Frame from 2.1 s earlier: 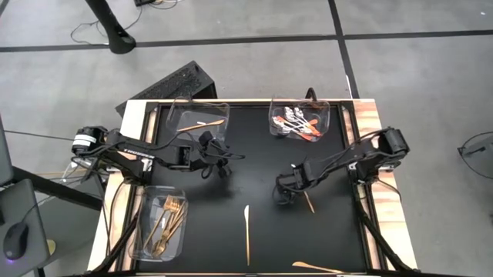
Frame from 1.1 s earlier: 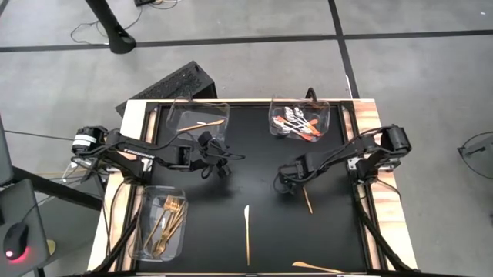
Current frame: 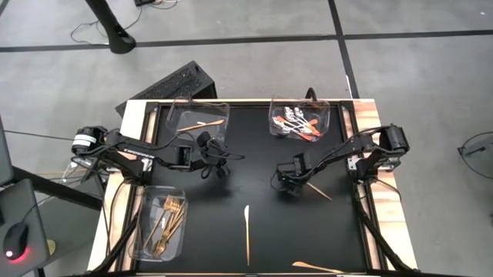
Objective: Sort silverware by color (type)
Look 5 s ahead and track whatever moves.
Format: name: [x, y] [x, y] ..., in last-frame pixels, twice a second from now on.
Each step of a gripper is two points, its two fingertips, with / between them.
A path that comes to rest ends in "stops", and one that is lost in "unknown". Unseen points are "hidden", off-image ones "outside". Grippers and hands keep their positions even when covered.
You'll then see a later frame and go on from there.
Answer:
gold knife: [307, 185] [307, 185] [307, 185] [307, 184] [301, 184] [293, 188] [297, 190] stops
left gripper: [229, 148]/[230, 161] [229, 148]/[230, 161] [232, 148]/[233, 161] [239, 147]/[239, 160] [249, 147]/[250, 159] [260, 152]/[261, 162] [271, 162]/[272, 172] [283, 172]/[283, 181] [281, 176]/[280, 187] [279, 176]/[277, 185] [279, 180]/[277, 183]
right gripper: [297, 178]/[297, 187] [305, 180]/[303, 190] [317, 185]/[312, 193] [317, 187]/[314, 191] [313, 184]/[312, 188] [306, 181]/[307, 185] [300, 179]/[302, 184] [294, 178]/[296, 182] [292, 182]/[291, 186] [292, 185]/[290, 189] [290, 184]/[288, 189]

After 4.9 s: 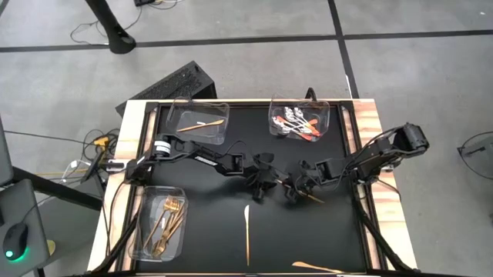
gold knife: [300, 192] [300, 189] [299, 185] [298, 180] [297, 181] [292, 175] [268, 144] [228, 125] [209, 116] [200, 111] [201, 114]
left gripper: [279, 180]/[277, 183] [280, 181]/[278, 184] [279, 179]/[277, 182] [278, 175]/[277, 178] [277, 175]/[276, 178] [273, 168]/[271, 174] [248, 151]/[247, 161] [210, 142]/[212, 152] [200, 139]/[202, 150] [197, 137]/[200, 148] [199, 141]/[202, 151]
right gripper: [290, 185]/[289, 189] [289, 181]/[287, 189] [284, 175]/[285, 188] [296, 171]/[297, 183] [295, 175]/[293, 184] [291, 172]/[289, 177] [275, 147]/[274, 150] [239, 126]/[237, 129] [218, 117]/[217, 120] [206, 111]/[205, 116] [218, 118]/[217, 125]

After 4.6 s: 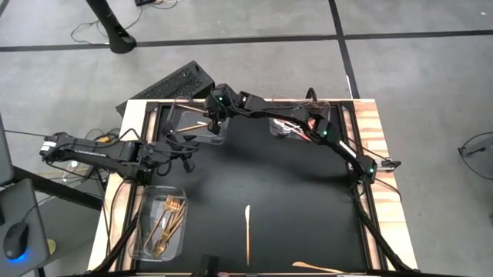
gold knife: [200, 111] [202, 115] [204, 118] stops
gold knife: [318, 268] [318, 268] [318, 268] [318, 268] [318, 268] [318, 268] [318, 268] [319, 264] [311, 251] [295, 233] [292, 228]
left gripper: [197, 136]/[200, 148] [199, 142]/[203, 152] [201, 147]/[205, 156] [215, 158]/[218, 166] [237, 173]/[238, 182] [240, 173]/[240, 181] [241, 172]/[241, 180] [241, 170]/[241, 179] [241, 170]/[241, 178] [241, 170]/[241, 178] [247, 181]/[246, 190]
right gripper: [205, 110]/[203, 115] [220, 119]/[219, 127] [236, 128]/[235, 138] [260, 156]/[260, 167] [291, 200]/[293, 210] [314, 238]/[313, 249] [326, 262]/[323, 270] [325, 263]/[323, 268] [315, 249]/[313, 254] [300, 231]/[299, 235] [303, 227]/[303, 231]

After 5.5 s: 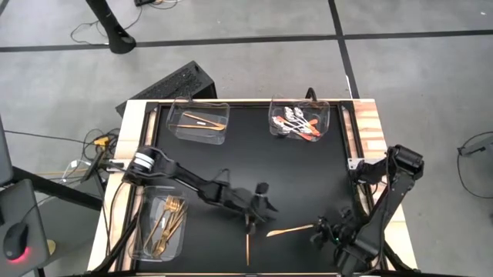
gold knife: [292, 229] [293, 229] [294, 229] [294, 230] [292, 235] [291, 240] [291, 242] [292, 243] [292, 243] [291, 242] [277, 228]
left gripper: [278, 211]/[274, 220] [284, 225]/[277, 234] [283, 227]/[278, 234] [282, 229]/[278, 234] [282, 229]/[278, 234] [282, 229]/[277, 235] [285, 228]/[281, 234] [290, 227]/[285, 234] [292, 226]/[288, 234] [291, 228]/[288, 235] [288, 225]/[285, 231]
right gripper: [313, 224]/[314, 228] [316, 223]/[317, 227] [318, 223]/[319, 227] [319, 223]/[320, 227] [317, 225]/[319, 230] [316, 227]/[318, 232] [312, 228]/[312, 234] [306, 228]/[306, 234] [301, 228]/[299, 235] [294, 228]/[293, 235] [288, 224]/[287, 230]

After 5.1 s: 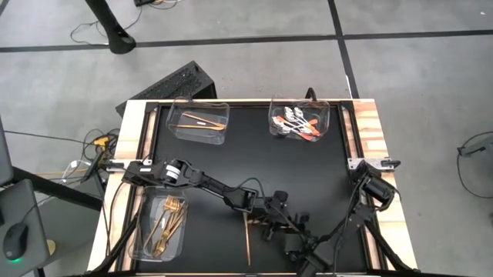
gold knife: [272, 223] [271, 223] [270, 222] [270, 221] [269, 219] [269, 219] [268, 218] [266, 217] [267, 205] [257, 177] [232, 138]
left gripper: [287, 223]/[283, 230] [282, 221]/[279, 229] [277, 218]/[274, 227] [275, 217]/[273, 225] [273, 216]/[272, 223] [270, 217]/[268, 221] [261, 215]/[259, 220] [254, 213]/[253, 217] [255, 198]/[253, 203] [235, 174]/[233, 183] [212, 156]/[211, 167]
right gripper: [287, 222]/[286, 228] [286, 221]/[285, 225] [286, 221]/[285, 225] [283, 219]/[282, 223] [280, 218]/[279, 222] [277, 218]/[276, 222] [275, 217]/[274, 222] [275, 217]/[274, 222] [280, 208]/[279, 212] [271, 180]/[269, 184] [245, 139]/[244, 143]

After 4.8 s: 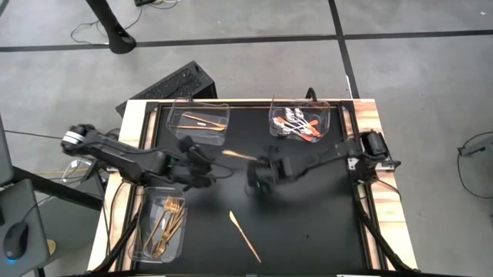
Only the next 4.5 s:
gold knife: [245, 157] [212, 109] [197, 111] [200, 134] stops
gold knife: [244, 235] [244, 235] [244, 235] [244, 235] [244, 235] [244, 236] [245, 240] [244, 243] [243, 247] [247, 251]
left gripper: [213, 160]/[211, 171] [209, 149]/[210, 160] [209, 147]/[211, 158] [211, 152]/[213, 162] [224, 178]/[224, 186] [242, 213]/[237, 222] [238, 228]/[234, 233] [234, 239]/[231, 243] [235, 248]/[232, 252] [240, 249]/[233, 255]
right gripper: [258, 158]/[257, 162] [226, 112]/[224, 115] [210, 112]/[209, 116] [222, 117]/[221, 128] [254, 134]/[254, 145] [268, 171]/[268, 182] [271, 178]/[271, 187] [273, 180]/[272, 189] [272, 181]/[271, 190] [273, 195]/[273, 205]

